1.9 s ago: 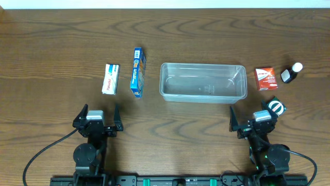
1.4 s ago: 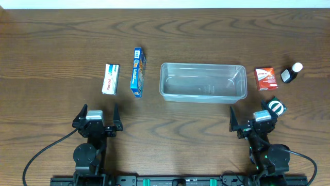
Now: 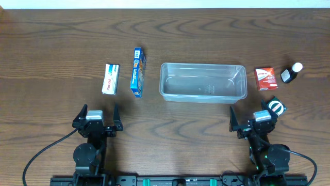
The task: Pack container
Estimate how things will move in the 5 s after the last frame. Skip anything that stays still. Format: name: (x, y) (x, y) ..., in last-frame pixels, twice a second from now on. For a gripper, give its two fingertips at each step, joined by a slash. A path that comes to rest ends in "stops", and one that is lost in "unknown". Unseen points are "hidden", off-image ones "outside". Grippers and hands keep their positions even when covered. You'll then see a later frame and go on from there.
robot's left gripper: (86, 105)/(114, 104) (86, 105)/(114, 104) (86, 105)/(114, 104) (86, 105)/(114, 104) (83, 96)/(115, 98) (94, 95)/(126, 106) (86, 62)/(120, 72) (96, 37)/(126, 38) (110, 43)/(134, 41) (117, 47)/(142, 49) (116, 56)/(140, 57)

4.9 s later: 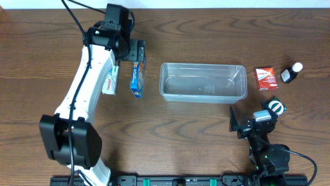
blue carton: (138, 72) (138, 72) (138, 72) (137, 69) (136, 64) (147, 39) (172, 57) (193, 73) (195, 79) (193, 77) (188, 71)
robot's left gripper: (115, 52)/(140, 54) (121, 61)/(142, 62) (130, 68)/(140, 69) (133, 69)/(137, 69) (131, 60)/(135, 60) (147, 36)/(149, 37) (194, 61)/(196, 64) (193, 71)/(193, 73) (194, 78)/(194, 79) (192, 74)/(192, 75) (187, 67)/(187, 68)

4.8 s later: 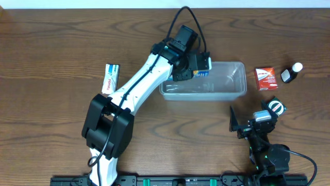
blue carton: (188, 71) (189, 71) (188, 72) (187, 72) (186, 72) (186, 72) (186, 72) (186, 73) (186, 74) (187, 79) (187, 85)
robot's left gripper: (188, 67)/(188, 68) (189, 68)/(189, 69) (189, 68)/(189, 69) (188, 69)/(188, 70) (183, 65)/(185, 77) (182, 59)/(184, 70) (190, 54)/(190, 54) (186, 50)/(186, 50) (183, 59)/(184, 59) (178, 73)/(178, 73) (178, 67)/(179, 67)

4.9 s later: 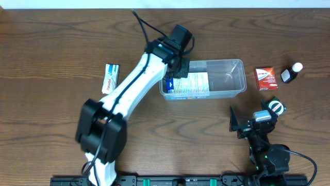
robot's left gripper: (178, 71)/(178, 71) (195, 67)/(195, 67) (212, 62)/(213, 62) (219, 70)/(219, 70) (217, 76)/(217, 76) (214, 75)/(214, 75) (213, 78)/(213, 78) (213, 78)/(214, 78) (212, 80)/(212, 81) (210, 81)/(211, 81) (213, 74)/(214, 74)

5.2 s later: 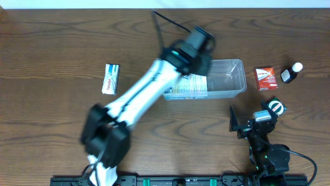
white Panadol box: (110, 79) (110, 79) (110, 79) (110, 79) (110, 79) (110, 79) (111, 79) (112, 76) (113, 59) hidden hidden
robot's left gripper: (200, 62)/(200, 62) (81, 49)/(105, 47) (83, 66)/(108, 66) (97, 71)/(119, 72) (102, 75)/(124, 78) (106, 77)/(120, 79) (107, 77)/(118, 79) (108, 77)/(117, 79) (107, 59)/(116, 61) (161, 48)/(168, 57) (180, 61)/(184, 71)

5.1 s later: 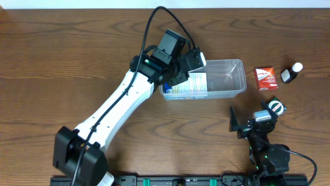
robot's left gripper: (181, 62)/(185, 73) (183, 71)/(184, 81) (184, 72)/(184, 82) (183, 73)/(184, 83) (182, 70)/(183, 85) (180, 66)/(182, 82) (178, 63)/(180, 79) (182, 54)/(186, 66) (173, 68)/(173, 68) (167, 79)/(168, 79) (167, 85)/(168, 85)

